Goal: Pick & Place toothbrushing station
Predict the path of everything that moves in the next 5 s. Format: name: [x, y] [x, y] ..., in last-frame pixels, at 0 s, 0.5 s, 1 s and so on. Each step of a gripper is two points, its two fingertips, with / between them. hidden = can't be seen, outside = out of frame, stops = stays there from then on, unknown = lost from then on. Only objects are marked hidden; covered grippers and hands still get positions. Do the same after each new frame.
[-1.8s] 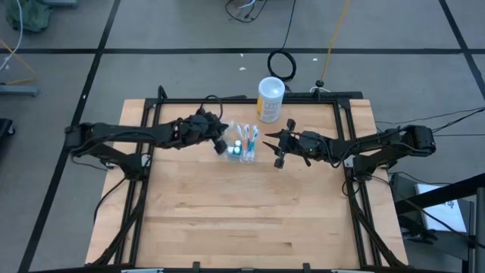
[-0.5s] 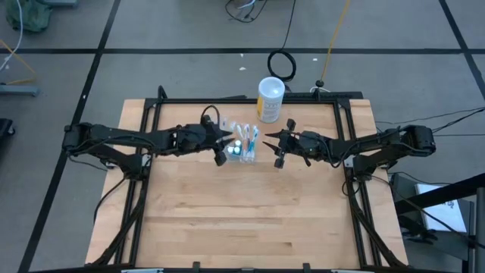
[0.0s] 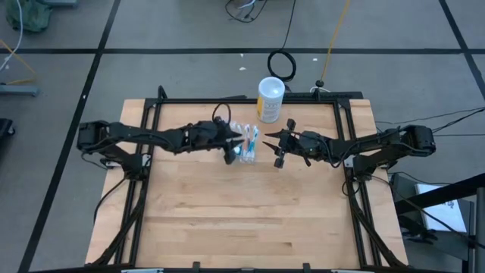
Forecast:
robot's left gripper: [242, 135]/[244, 140] [234, 123]/[238, 127] [237, 125]/[239, 130] [241, 113]/[241, 119] [237, 120]/[237, 125] [241, 118]/[241, 124] [241, 122]/[240, 127] [238, 123]/[238, 125] [238, 123]/[238, 124] [236, 126]/[236, 127] [238, 128]/[238, 128]
robot's right gripper: [263, 141]/[265, 135] [263, 141]/[265, 135] [264, 136]/[266, 131] [264, 135]/[267, 130] [264, 136]/[266, 131] [264, 136]/[267, 131] [264, 136]/[267, 131] [264, 136]/[267, 131] [264, 136]/[267, 131] [259, 143]/[261, 136] [244, 148]/[246, 138]

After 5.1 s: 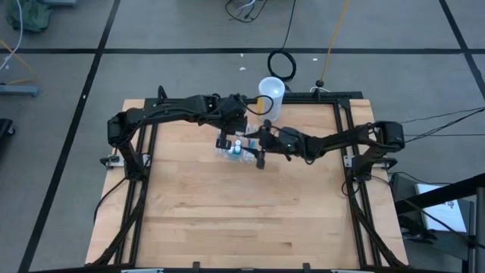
robot's left gripper: [238, 128]/[238, 128] [238, 130]/[238, 131] [238, 130]/[238, 130] [236, 127]/[236, 127] [231, 123]/[231, 129] [228, 118]/[227, 126] [235, 129]/[235, 136] [238, 127]/[235, 134] [239, 133]/[233, 139] [239, 134]/[235, 138] [239, 137]/[239, 137]
robot's right gripper: [242, 147]/[244, 137] [239, 141]/[243, 131] [240, 140]/[242, 133] [241, 136]/[241, 136] [241, 136]/[241, 136] [241, 138]/[241, 138] stops

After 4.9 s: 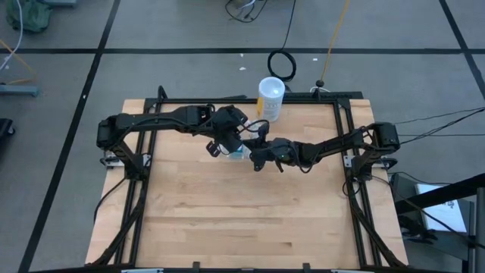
robot's left gripper: [239, 137]/[239, 137] [238, 135]/[238, 135] [238, 133]/[237, 133] [242, 138]/[242, 138] [247, 135]/[247, 136] [247, 134]/[246, 134] [247, 130]/[245, 132] [242, 117]/[241, 121] [234, 108]/[234, 113] [208, 92]/[211, 97] [222, 106]/[224, 111]
robot's right gripper: [242, 141]/[242, 141] [241, 145]/[242, 142] [247, 141]/[248, 135] [248, 140]/[249, 131] [247, 145]/[247, 132] [247, 140]/[247, 134] [247, 137]/[247, 136] [248, 133]/[248, 133] [250, 126]/[250, 126] [248, 130]/[248, 130] [244, 134]/[248, 128]

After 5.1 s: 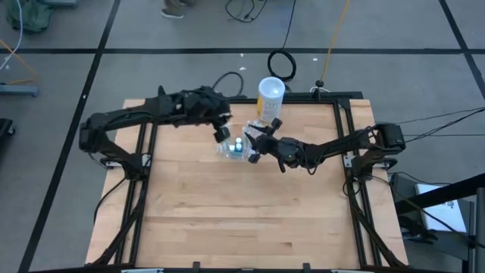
robot's left gripper: [228, 110]/[230, 114] [252, 126]/[253, 131] [242, 126]/[242, 130] [237, 131]/[237, 135] [235, 131]/[236, 135] [242, 124]/[242, 129] [237, 119]/[237, 124] [211, 122]/[211, 127] [194, 133]/[194, 138] [191, 145]/[191, 149] [193, 152]/[193, 157]
robot's right gripper: [245, 132]/[249, 126] [267, 138]/[270, 130] [275, 137]/[279, 129] [275, 137]/[279, 130] [275, 137]/[279, 130] [275, 137]/[279, 130] [275, 137]/[279, 130] [288, 139]/[288, 138] [307, 156]/[307, 156] [312, 166]/[312, 166] [306, 170]/[306, 170]

